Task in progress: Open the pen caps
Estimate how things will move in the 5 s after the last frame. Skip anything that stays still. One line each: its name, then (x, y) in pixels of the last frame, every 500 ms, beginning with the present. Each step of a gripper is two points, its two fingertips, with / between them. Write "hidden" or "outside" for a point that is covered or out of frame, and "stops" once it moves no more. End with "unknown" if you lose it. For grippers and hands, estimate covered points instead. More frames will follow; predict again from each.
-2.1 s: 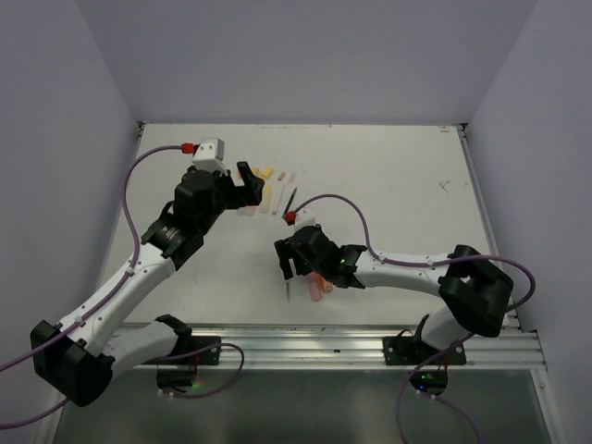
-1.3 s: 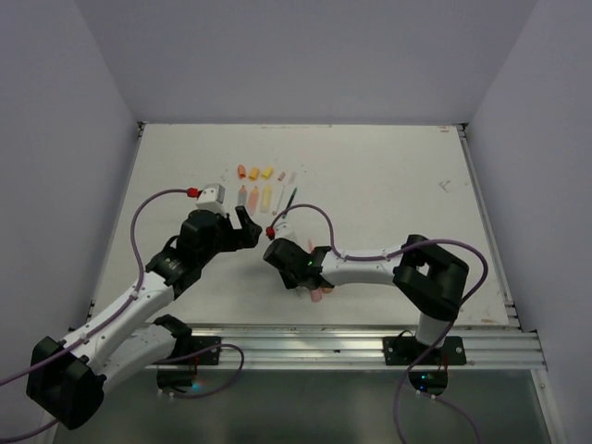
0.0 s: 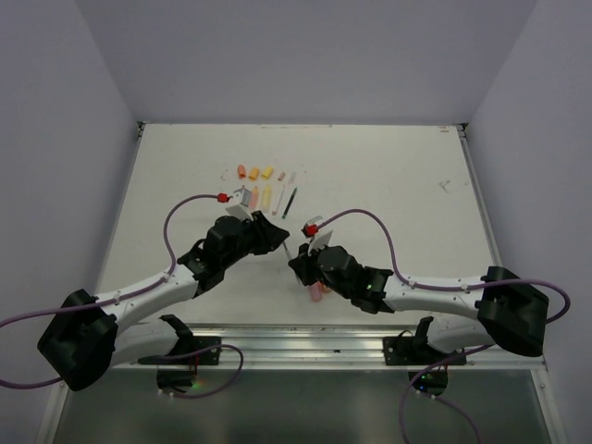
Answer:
thin green and white pen: (291, 259) (292, 255) (293, 252) (296, 252) (299, 251) (324, 239) (333, 236) (334, 236) (334, 238) (326, 217) (308, 211)
small clear pen cap: (283, 241) (284, 238) (285, 235) hidden hidden hidden hidden hidden hidden (310, 181) hidden
robot's left gripper: (281, 233)/(288, 232) (287, 230)/(288, 230) (287, 225)/(288, 225) (289, 201)/(289, 201) (263, 135)/(264, 135) (303, 149)/(304, 149) (309, 174)/(310, 174) (308, 180)/(310, 181) (307, 176)/(312, 178) (303, 166)/(314, 168) (231, 134)/(266, 135)
robot's right gripper: (290, 261)/(291, 261) (287, 263)/(295, 259) (288, 257)/(290, 256) (292, 239)/(294, 238) (300, 261)/(303, 259) (323, 248)/(325, 247) (331, 244)/(334, 244) (334, 244)/(337, 244) (333, 246)/(336, 246) (327, 227)/(329, 227) (306, 208)/(308, 208)

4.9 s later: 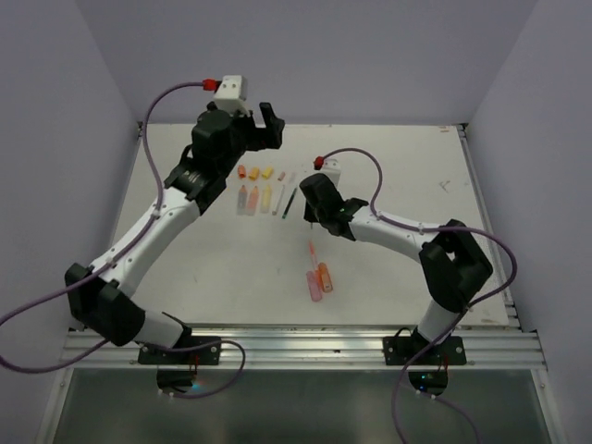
thin green and white pen: (311, 211) (298, 214) (300, 212) (302, 211) (311, 211) (324, 212) (331, 212) (325, 212) (307, 212) (302, 211) (302, 210)
robot's left gripper: (249, 121)/(282, 123) (192, 193)/(229, 192) (177, 213)/(214, 210) (176, 213)/(213, 210) (179, 215)/(216, 213) stops
robot's right gripper: (309, 208)/(312, 209) (298, 213)/(300, 213) (301, 209)/(304, 210) (299, 207)/(306, 209) (303, 204)/(316, 205) (320, 259)/(331, 257) (326, 207)/(334, 208) (333, 209)/(336, 209) (309, 208)/(310, 208) (300, 207)/(305, 208) (301, 209)/(309, 210)

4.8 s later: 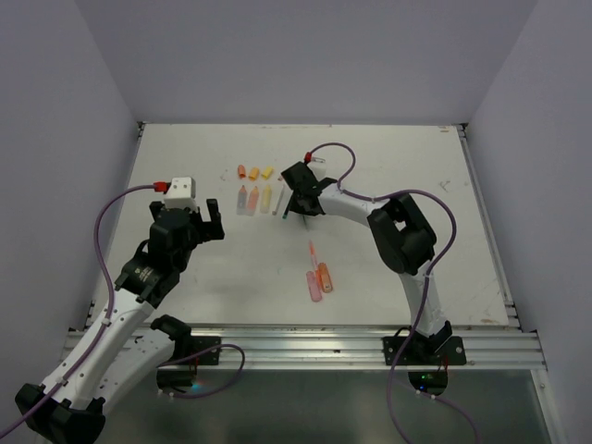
thin orange pen: (314, 262) (314, 262) (314, 262) (314, 262) (317, 265) (316, 245) (314, 229) stops
small translucent pink pen cap: (311, 244) (311, 244) hidden hidden hidden hidden (314, 206) (316, 205) (317, 205) (318, 205) hidden
robot's left gripper: (182, 215)/(218, 214) (183, 216)/(218, 214) (183, 216)/(219, 214) (183, 216)/(218, 214) (185, 216)/(220, 215) (236, 221)/(262, 222) (280, 236)/(299, 243) (297, 243)/(313, 248) (310, 243)/(316, 245) stops
robot's right gripper: (298, 207)/(306, 208) (310, 207)/(319, 207) (313, 238)/(322, 237) (310, 255)/(318, 254) (314, 258)/(316, 257) (310, 237)/(313, 236) (314, 221)/(316, 221) (313, 224)/(315, 224) (312, 224)/(314, 224) (310, 218)/(324, 220) (312, 204)/(322, 206)

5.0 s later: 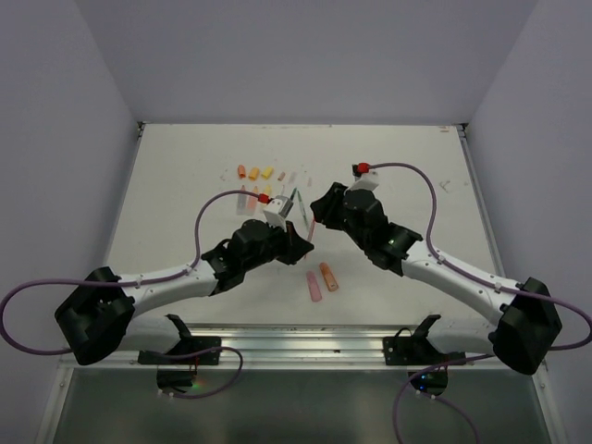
thin orange pen: (311, 232) (310, 233) (308, 230) (310, 230) (313, 251) (295, 247) (284, 243) (283, 244) (284, 244) (296, 228) hidden
robot's left gripper: (311, 245)/(312, 245) (311, 244)/(312, 244) (310, 245)/(311, 245) (310, 235)/(310, 235) (311, 270)/(311, 270) (294, 262)/(295, 262) (283, 258)/(283, 258) (283, 260)/(283, 260) (284, 260)/(284, 260) (292, 247)/(293, 247) (319, 215)/(319, 215)
robot's right gripper: (312, 204)/(322, 206) (312, 206)/(315, 207) (311, 205)/(313, 205) (307, 192)/(310, 193) (336, 119)/(338, 120) (319, 145)/(322, 145) (318, 180)/(321, 180) (318, 183)/(321, 183) (316, 183)/(322, 184) (323, 181)/(332, 183) (344, 187)/(374, 193)

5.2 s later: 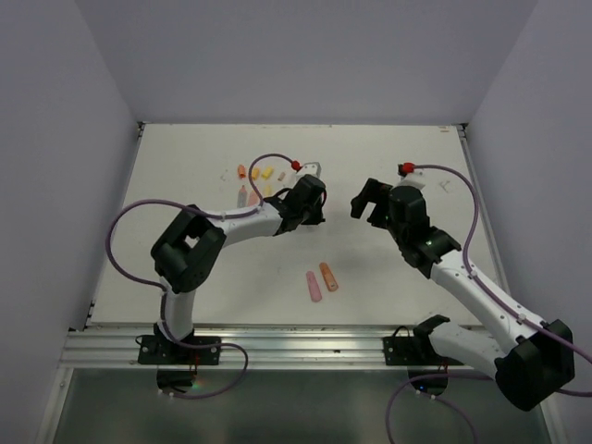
chunky orange highlighter: (328, 277) (328, 277) (328, 277) (328, 277) (328, 277) (328, 277) (328, 277) (328, 277) (325, 277) (327, 273) (317, 246)
robot's left gripper: (319, 215)/(320, 215) (312, 210)/(315, 210) (311, 210)/(316, 210) (306, 214)/(314, 213) (295, 187)/(309, 186) (259, 226)/(285, 226) (256, 243)/(283, 244) (265, 245)/(290, 247) (267, 251)/(291, 253) (269, 252)/(293, 255) (280, 225)/(299, 233)
robot's right gripper: (354, 200)/(384, 208) (359, 199)/(388, 208) (358, 200)/(388, 209) (357, 200)/(385, 208) (338, 206)/(366, 209) (338, 231)/(362, 230) (330, 273)/(351, 268) (329, 286)/(348, 280) (328, 286)/(344, 280) (330, 283)/(334, 281) (321, 262)/(324, 261)

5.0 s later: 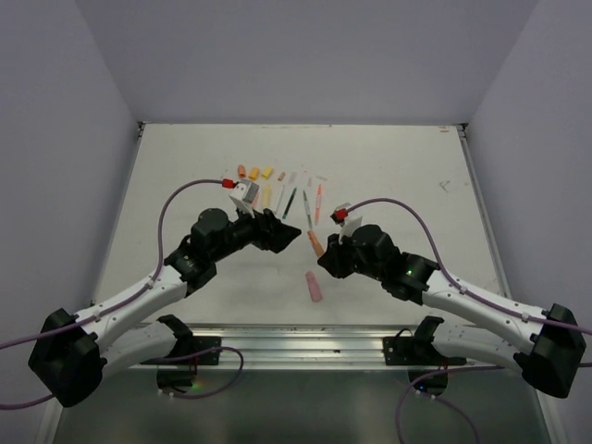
chunky orange highlighter: (317, 246) (304, 236) (295, 233) (292, 235) (290, 233) (290, 232) (290, 229) (293, 227) (295, 226) (297, 228) (298, 234)
robot's left gripper: (281, 221)/(300, 230) (286, 210)/(295, 224) (292, 219)/(294, 227) (293, 222)/(293, 225) (291, 219)/(292, 222) (291, 219)/(292, 222) (291, 213)/(291, 216) (293, 210)/(294, 213) (293, 203)/(293, 205) (295, 204)/(296, 206) (278, 181)/(286, 186)
robot's right gripper: (319, 260)/(322, 259) (305, 247)/(307, 245) (296, 247)/(298, 244) (292, 249)/(294, 246) (291, 245)/(294, 240) (289, 245)/(292, 241) (288, 242)/(290, 238) (291, 242)/(294, 238) (297, 249)/(299, 245) (299, 249)/(301, 245) (302, 262)/(304, 259)

